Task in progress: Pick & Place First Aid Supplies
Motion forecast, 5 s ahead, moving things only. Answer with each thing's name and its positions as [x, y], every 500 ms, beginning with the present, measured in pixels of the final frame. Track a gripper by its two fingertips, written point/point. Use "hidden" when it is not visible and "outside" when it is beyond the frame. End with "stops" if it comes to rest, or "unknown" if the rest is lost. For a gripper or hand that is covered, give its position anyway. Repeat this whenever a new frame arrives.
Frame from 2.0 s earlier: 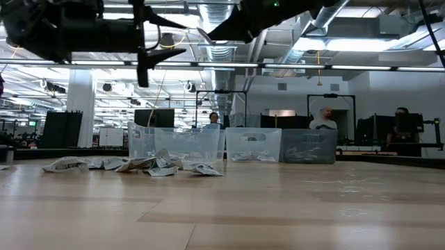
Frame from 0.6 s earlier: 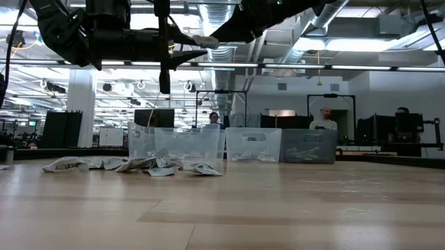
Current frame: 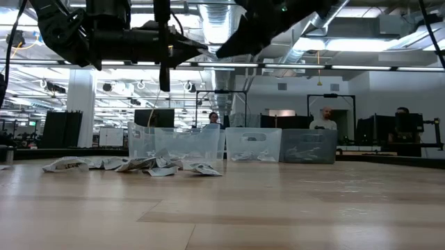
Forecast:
small white sachet: [208, 53] [191, 107] [187, 137] [186, 156] stops
small white sachet: [1, 167] [1, 167] [1, 167] [1, 167] [1, 167] [1, 167] [1, 167] [1, 167] [2, 167] [15, 159] [72, 119]
robot's left gripper: [207, 48]/[207, 48] [194, 103]/[194, 103] [190, 103]/[191, 103] [167, 95]/[170, 92] [99, 109]/[93, 106] outside outside outside outside [1, 164]/[1, 164] [50, 127]/[50, 127]
robot's right gripper: [216, 53]/[216, 54] [229, 67]/[229, 70] [232, 69]/[232, 72] [230, 77]/[230, 80] [225, 119]/[226, 120] [227, 120]/[227, 121] [227, 120]/[227, 121] [227, 120]/[227, 121] [212, 93]/[211, 94] [213, 58]/[211, 61] [227, 32]/[225, 34]

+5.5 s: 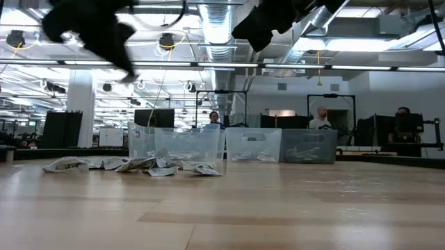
small white sachet: [129, 78] [181, 50] [189, 93] [188, 152] [191, 155] stops
robot's left gripper: [134, 76]/[133, 76] [191, 31]/[192, 31] [196, 87]/[196, 87] [190, 107]/[192, 106] [178, 95]/[181, 94] [161, 76]/[163, 76] [139, 73]/[138, 72] [62, 85]/[58, 81] outside outside outside
robot's right gripper: [235, 31]/[234, 33] [236, 32]/[235, 34] [232, 36]/[232, 38] [231, 39]/[231, 42] [231, 41]/[231, 43] [230, 47]/[230, 49] [231, 42]/[230, 44] [233, 33]/[232, 36] [236, 26]/[235, 28] [236, 25]/[235, 28] [241, 30]/[239, 33]

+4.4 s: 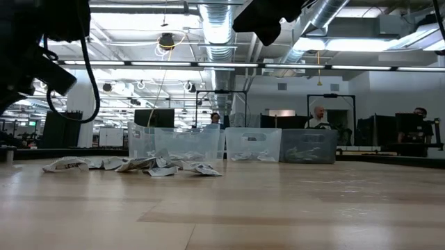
flat white packet: hidden hidden hidden hidden hidden [29, 126] [63, 91] [116, 42] [154, 38] [186, 70] [188, 111]
robot's left gripper: outside outside outside outside outside outside [103, 59]/[103, 59] [129, 30]/[128, 29] [162, 37]/[162, 37] [186, 59]/[186, 59] [188, 103]/[189, 104]

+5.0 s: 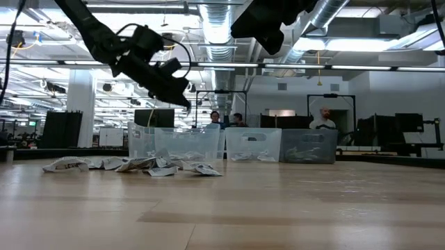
flat white packet: [188, 111] [187, 131] [185, 151] [185, 155] stops
curved white printed packet: [67, 165] [67, 165] [67, 165] [67, 165] [67, 165] [67, 165] [66, 165] [66, 165] [66, 160] [66, 155] hidden
robot's left gripper: [188, 103]/[189, 104] [191, 97]/[192, 97] [184, 93]/[187, 92] [182, 74]/[184, 71] [156, 89]/[153, 85] [92, 105]/[86, 97] [72, 129]/[66, 123] [65, 153]/[58, 151] [57, 165]/[51, 164] [60, 141]/[60, 141] outside
robot's right gripper: [233, 31]/[233, 34] [231, 41]/[231, 44] [225, 46]/[226, 48] [203, 73]/[204, 75] [209, 80]/[209, 82] [219, 92]/[219, 93] [218, 91]/[218, 92] [218, 91]/[218, 92] [219, 91]/[218, 93] [219, 91]/[218, 93] [216, 88]/[216, 89]

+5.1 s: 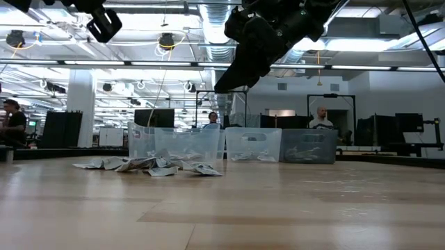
curved white printed packet: hidden hidden [180, 45] [182, 96] [185, 137] [186, 153] stops
white packet with orange patch: [199, 167] [199, 167] [199, 167] [199, 167] [199, 167] [199, 167] [199, 167] [199, 166] [199, 164] [193, 133] [186, 94]
robot's left gripper: outside outside outside [180, 97]/[181, 96] [180, 102]/[183, 100] [180, 93]/[181, 90] [165, 93]/[164, 92] [165, 95]/[164, 93] [165, 95]/[164, 93] [166, 94]/[165, 92] [169, 87]/[164, 88]
robot's right gripper: [216, 88]/[216, 90] [208, 24]/[207, 25] outside [245, 3]/[245, 3] [250, 10]/[250, 11] [236, 88]/[236, 88] [214, 122]/[213, 123] [204, 162]/[202, 160] [211, 169]/[210, 169] [206, 127]/[206, 127] [193, 69]/[193, 69]

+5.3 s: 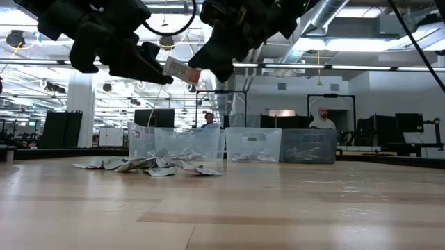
white packet with orange patch: [182, 71] [178, 164] [177, 165] [177, 165] [177, 165] [176, 164] [175, 164] [173, 163] [168, 160] [161, 160] [161, 160]
white packet with black print: [200, 169] [200, 169] [200, 169] [200, 169] [200, 169] [200, 169] [200, 169] [200, 169] [198, 168] [188, 138] [179, 118]
robot's left gripper: [171, 81]/[166, 82] [179, 72]/[173, 73] [179, 82]/[174, 82] [162, 100]/[153, 102] [137, 104]/[123, 109] [125, 107]/[110, 112] [125, 107]/[111, 112] [125, 107]/[111, 112] [125, 107]/[111, 112] [133, 103]/[121, 108] [141, 96]/[130, 102]
robot's right gripper: [191, 65]/[191, 65] [186, 65]/[186, 65] [198, 75]/[198, 76] [206, 93]/[199, 92] [184, 128]/[175, 123] [171, 151]/[167, 141] [174, 167]/[170, 158] [176, 165]/[173, 157] [184, 169]/[183, 164] [179, 136]/[179, 136] [170, 113]/[170, 113]

